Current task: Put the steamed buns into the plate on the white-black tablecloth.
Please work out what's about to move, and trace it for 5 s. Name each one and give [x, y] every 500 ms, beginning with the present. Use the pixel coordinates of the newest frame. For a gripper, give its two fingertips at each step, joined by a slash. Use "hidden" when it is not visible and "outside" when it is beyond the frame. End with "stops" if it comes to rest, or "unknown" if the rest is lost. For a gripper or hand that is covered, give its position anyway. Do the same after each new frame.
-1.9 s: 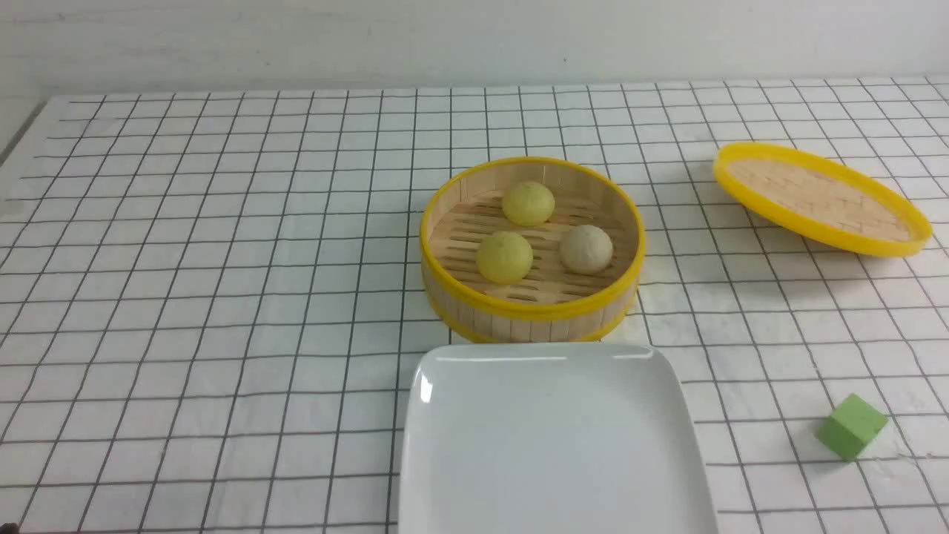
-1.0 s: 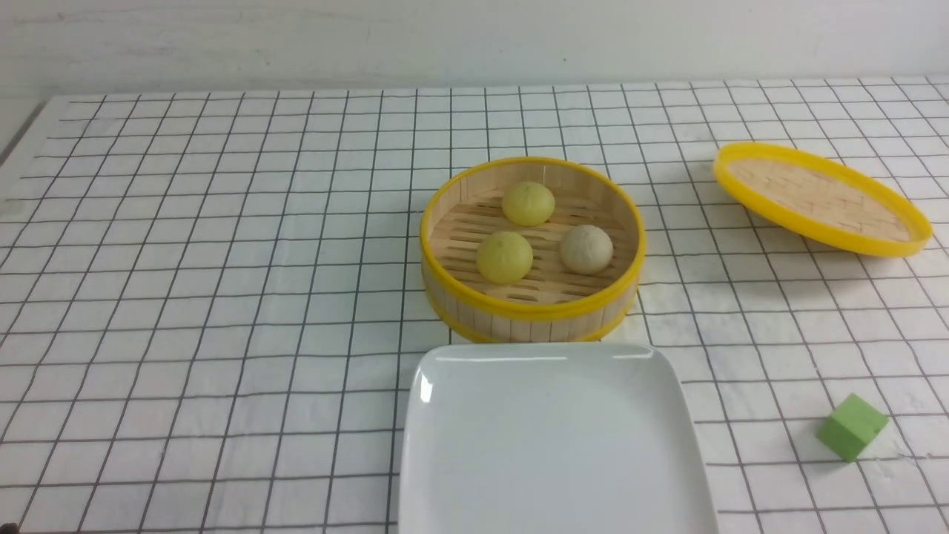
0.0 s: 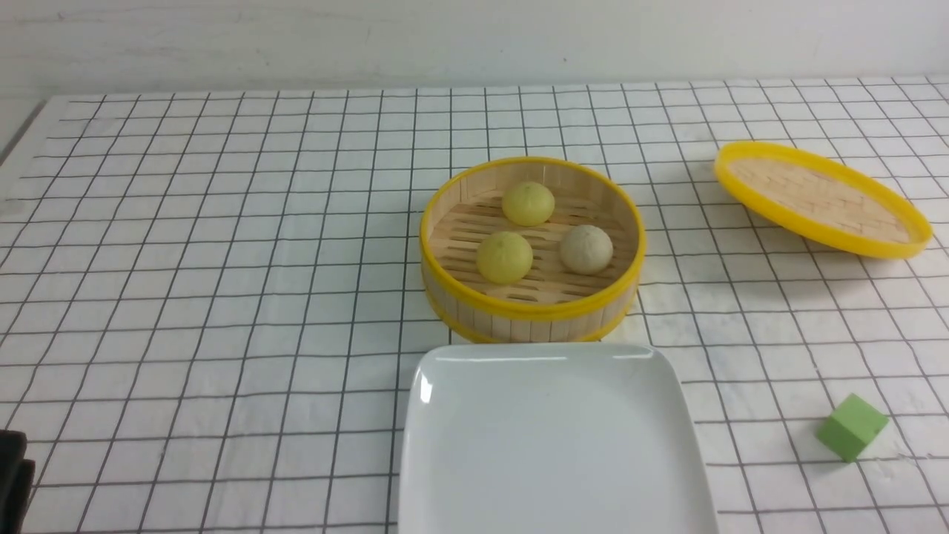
white steamed bun: [586, 249] [586, 249] [586, 249] [589, 263] [608, 331] [627, 399] [624, 470] stops
yellow steamed bun: [528, 203] [528, 203] [528, 203] [528, 203] [528, 203] [528, 203] [528, 203] [528, 203] [529, 211] [602, 322] [609, 384]
robot's left gripper: [11, 467]/[5, 443] outside [32, 496]/[32, 496] [152, 501]/[176, 492] [146, 491]/[186, 475] [146, 491]/[186, 475] [146, 473]/[185, 457] stops
robot's right gripper: outside outside outside [638, 265]/[651, 260] [575, 249]/[600, 239] [657, 272]/[661, 271] [589, 418]/[640, 396] [512, 181]/[554, 170] [517, 205]/[527, 201] [602, 277]/[606, 276] [593, 367]/[615, 359]

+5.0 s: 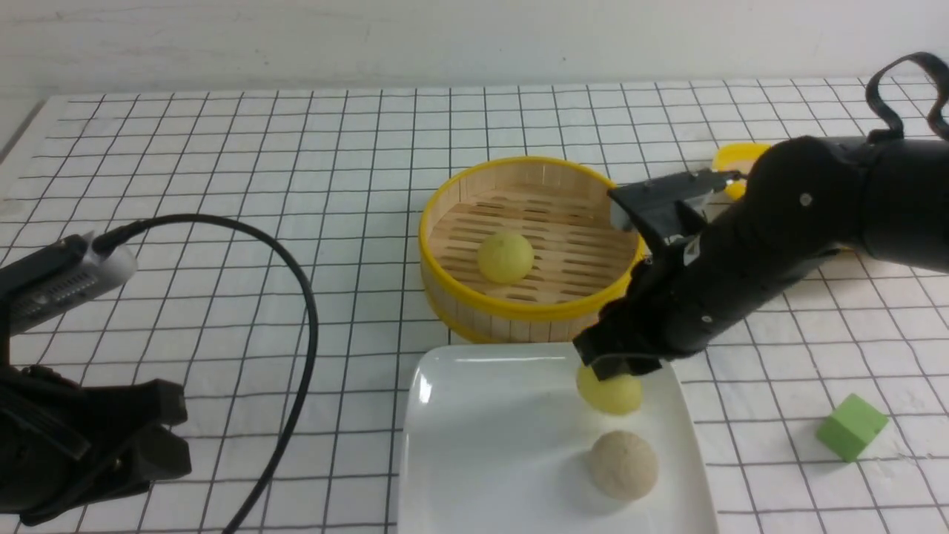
yellow steamed bun: [609, 384] [598, 403] [593, 411] stops
yellow steamed bun: [504, 257] [504, 257] [502, 280] [498, 319] [494, 358] [483, 434] [477, 473] stops
robot's left gripper: [147, 473]/[185, 457] [166, 393]/[180, 389] [390, 256]/[404, 255] [485, 250]/[526, 251] [489, 218]/[491, 219] [470, 432]/[503, 444] [450, 359]/[509, 383] [451, 358]/[510, 381] [471, 348]/[511, 363] [457, 282]/[457, 282] [346, 308]/[347, 308]
robot's right gripper: [593, 367]/[615, 359] [695, 334]/[736, 321] [875, 447]/[875, 447] [860, 428]/[861, 428] [853, 421]/[854, 421] [887, 408]/[889, 408] outside outside outside outside outside

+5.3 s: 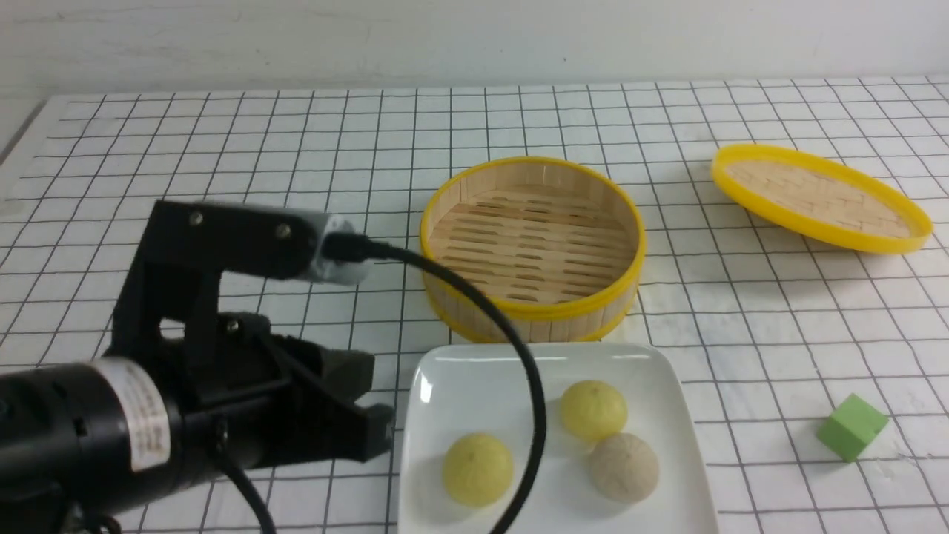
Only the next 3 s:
robot's left gripper: [363, 368]/[363, 368] [291, 403]/[294, 404] [54, 519]/[59, 518] outside stops

